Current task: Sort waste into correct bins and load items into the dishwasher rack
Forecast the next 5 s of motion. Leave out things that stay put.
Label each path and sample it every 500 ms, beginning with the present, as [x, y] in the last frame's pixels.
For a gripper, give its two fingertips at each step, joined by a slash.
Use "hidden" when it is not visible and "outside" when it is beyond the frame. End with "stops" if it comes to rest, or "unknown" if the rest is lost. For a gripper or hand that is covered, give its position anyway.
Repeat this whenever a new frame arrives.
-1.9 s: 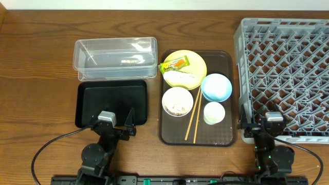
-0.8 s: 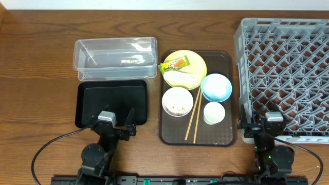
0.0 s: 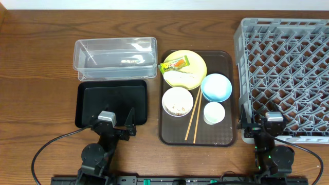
crumpled white napkin: [179, 77] [179, 77] [179, 77] [179, 77] [179, 77] [180, 77] [183, 74] [180, 53] hidden [130, 61] hidden
robot's left gripper: [106, 106]/[131, 111] [108, 111]/[131, 114] [105, 103]/[131, 104] [115, 70]/[141, 74] [162, 61]/[180, 76] [172, 66]/[186, 79] [174, 72]/[179, 76] [173, 55]/[174, 55] [128, 41]/[141, 44] [163, 66]/[181, 80] [162, 43]/[182, 59]
robot's right gripper: [243, 105]/[272, 104] [243, 107]/[271, 108] [249, 101]/[278, 104] stops

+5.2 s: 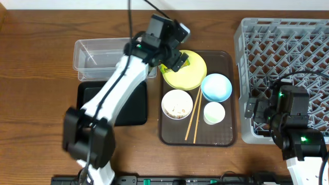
green and orange snack wrapper: [174, 64] hidden hidden hidden hidden [125, 55] [126, 56] stops
robot's left gripper: [166, 40]/[184, 58] [173, 59]/[185, 76] [173, 64]/[181, 76] [177, 70]/[177, 71] [157, 39]/[157, 39] [114, 42]/[127, 41] [132, 51]/[157, 53] [169, 88]/[188, 95] [186, 98]/[202, 102] [189, 101]/[199, 104] [190, 105]/[197, 107]

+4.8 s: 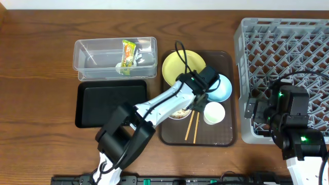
pinkish white bowl: [177, 104] [176, 104] [170, 99] [149, 90] [136, 93] [125, 95] [123, 94] [120, 94] [120, 91] [117, 85] [135, 89]
rice food scraps: [177, 108] [176, 107] [170, 103] [148, 95] [130, 100] [116, 105] [114, 106] stops
robot's left gripper: [189, 102]/[199, 105] [191, 107]/[192, 107] [189, 107]/[190, 107] [161, 90]/[162, 90] [140, 94]/[140, 94] [120, 86]/[120, 85] [113, 81]/[112, 81] [112, 80]/[112, 79] [111, 78]/[111, 78] [110, 74]/[109, 74] [127, 80]/[128, 80]

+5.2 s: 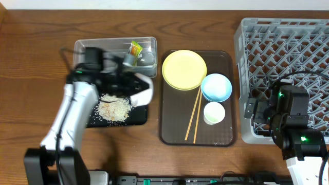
green and orange snack wrapper: [132, 57] [132, 57] [132, 57] [132, 57] [133, 57] [138, 60] stops
pinkish white bowl: [141, 90] [181, 103] [192, 106] [190, 106] [178, 107] [175, 106] stops
white cup: [214, 113] [216, 115] [216, 115] [216, 115] [216, 115] [216, 115] [216, 115] [209, 118] [193, 71] [200, 78] [204, 83]
robot's left gripper: [146, 86]/[147, 86] [191, 104]/[192, 105] [188, 108]/[190, 109] [184, 107]/[186, 108] [166, 99]/[170, 101] [182, 88]/[194, 94] [202, 111]/[213, 118] [204, 115]/[204, 116] [184, 71]/[184, 71] [192, 80]/[193, 80] [197, 85]/[197, 85]
robot's right gripper: [248, 100]/[277, 104] [248, 100]/[277, 104] [248, 101]/[277, 104] [248, 101]/[277, 104] [248, 101]/[277, 105] [248, 101]/[277, 105] [248, 101]/[277, 105] [248, 101]/[276, 105] [226, 91]/[249, 91] [206, 90]/[210, 77] [209, 90]/[208, 78]

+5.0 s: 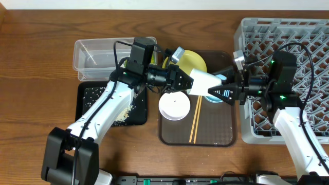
white cup: [205, 83] [203, 83] [236, 80] [269, 77] [285, 99] [289, 108] [288, 108] hidden hidden hidden hidden
light blue bowl: [216, 88] [216, 88] [216, 88] [216, 88] [216, 88] [216, 88] [216, 88] [219, 83] [233, 59] [248, 35] [263, 17]
robot's left gripper: [197, 85]/[197, 85] [193, 85]/[198, 83] [148, 82]/[162, 81] [115, 85]/[132, 81] [115, 85]/[131, 81] [115, 85]/[131, 81] [108, 89]/[125, 84] [104, 90]/[121, 85] stops
robot's right gripper: [209, 90]/[208, 78] [208, 88]/[208, 78] [216, 81]/[226, 80] [270, 76]/[285, 80] [293, 96]/[308, 105] [280, 98]/[303, 110] [259, 67]/[279, 73] [215, 76]/[233, 74] [225, 87]/[227, 86] [250, 58]/[250, 58] [290, 10]/[290, 10]

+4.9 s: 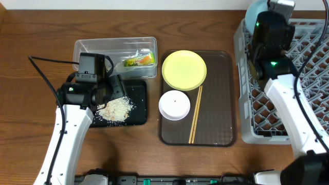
pinkish white bowl: [174, 105] [174, 105] [174, 105] [174, 105] [174, 105] [174, 105] [174, 105] [180, 97] [207, 68] [282, 19] [316, 22]
light blue bowl: [259, 16] [277, 18] [276, 27] [269, 35] hidden [254, 51] stops
robot's right gripper: [285, 18]/[285, 18] [294, 14]/[294, 14] [282, 30]/[282, 30] [269, 47]/[269, 47] [229, 59]/[241, 59] [197, 73]/[208, 72] [183, 103]/[194, 102] [187, 102]/[187, 102] [226, 58]/[226, 58] [311, 22]/[311, 22] [322, 25]/[322, 25]

